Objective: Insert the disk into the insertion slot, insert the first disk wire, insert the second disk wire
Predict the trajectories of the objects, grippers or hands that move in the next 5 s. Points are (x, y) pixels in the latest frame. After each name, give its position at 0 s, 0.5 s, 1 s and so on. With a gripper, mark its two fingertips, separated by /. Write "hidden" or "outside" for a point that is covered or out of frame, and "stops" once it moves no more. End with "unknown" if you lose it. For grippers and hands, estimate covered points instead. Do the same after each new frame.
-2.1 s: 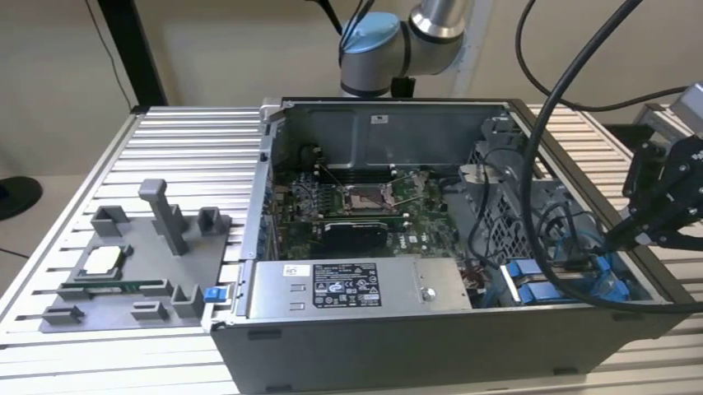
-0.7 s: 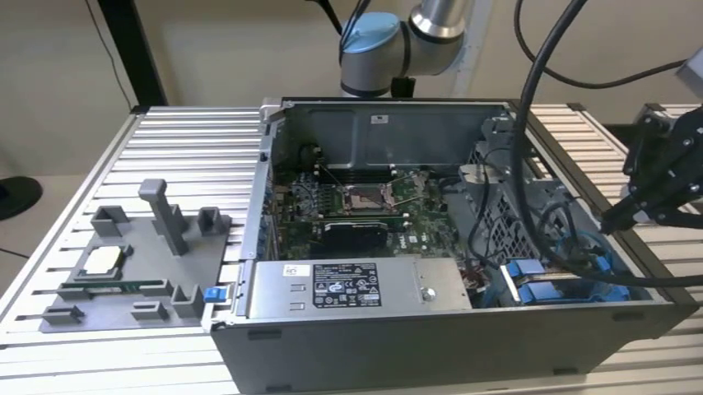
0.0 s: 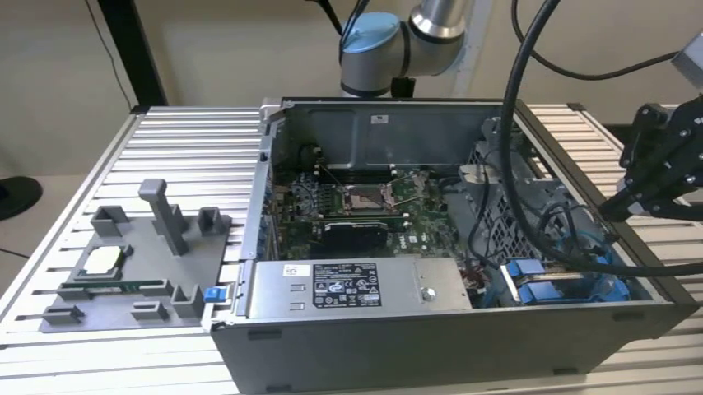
gripper: (609, 213)/(609, 213) (611, 215)/(611, 215) (602, 180)/(647, 250) (601, 184)/(650, 254) (601, 188)/(654, 258) (605, 193)/(658, 262) (610, 199)/(664, 268) (607, 205)/(661, 274) (606, 208)/(658, 277) (606, 208)/(655, 277) (607, 207)/(652, 276)

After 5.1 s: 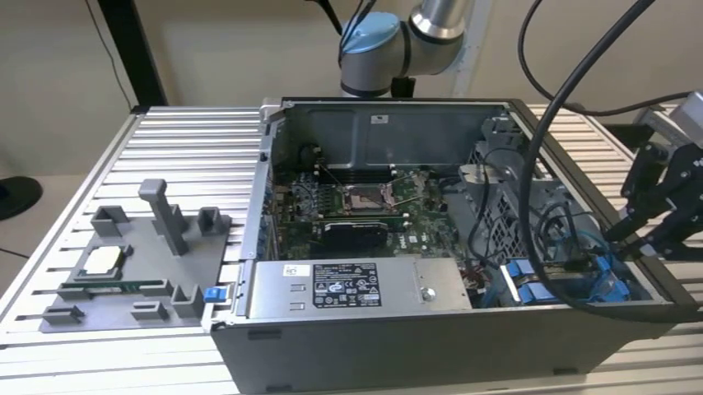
gripper: (607, 207)/(651, 275) (608, 206)/(647, 274) (609, 204)/(647, 273) (609, 201)/(647, 271) (607, 204)/(644, 273) (613, 243)/(613, 243) (613, 243)/(613, 243) (612, 241)/(612, 241) (611, 232)/(611, 232) (609, 225)/(609, 225) (604, 223)/(604, 223)

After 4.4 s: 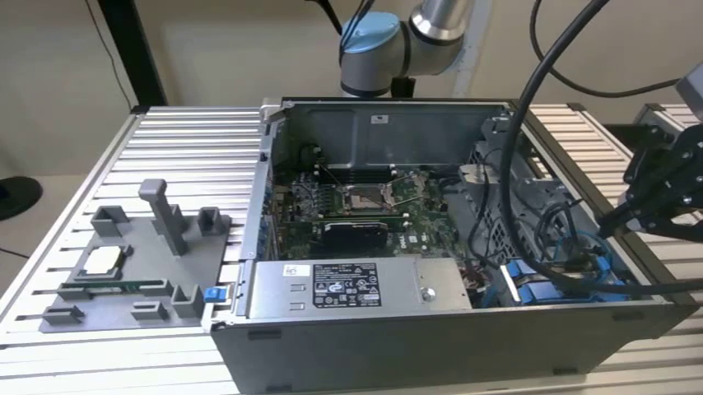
black disk cable: (558, 213) (556, 211) (554, 208) (550, 208) (545, 207) (539, 206) (541, 209) (544, 211) stops
gripper: (609, 226)/(609, 226) (605, 223)/(605, 223) (599, 222)/(599, 222) (590, 222)/(590, 222) (578, 223)/(578, 223) (561, 224)/(561, 224) (555, 230)/(555, 230) (567, 235)/(567, 235) (580, 238)/(580, 238) (585, 239)/(585, 239) (573, 242)/(573, 242)

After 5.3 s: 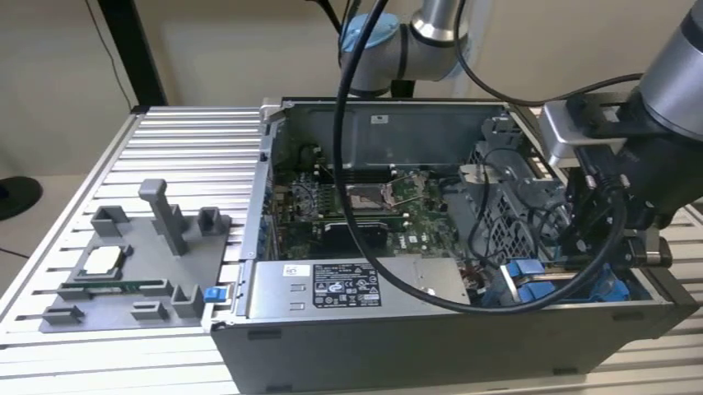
black disk cable: (543, 218) (542, 219) (542, 220) (541, 223) (540, 227) (540, 229) stops

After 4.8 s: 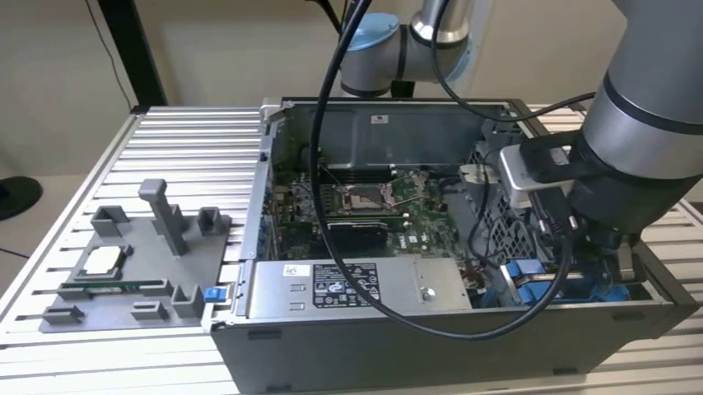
gripper: (565, 255)/(565, 255) (565, 255)/(565, 255) (565, 256)/(565, 256) (565, 257)/(565, 257) (564, 258)/(564, 258) (562, 261)/(562, 261) (562, 261)/(562, 261) (553, 218)/(586, 291) (564, 202)/(600, 276) (564, 202)/(599, 276) (558, 205)/(591, 278)

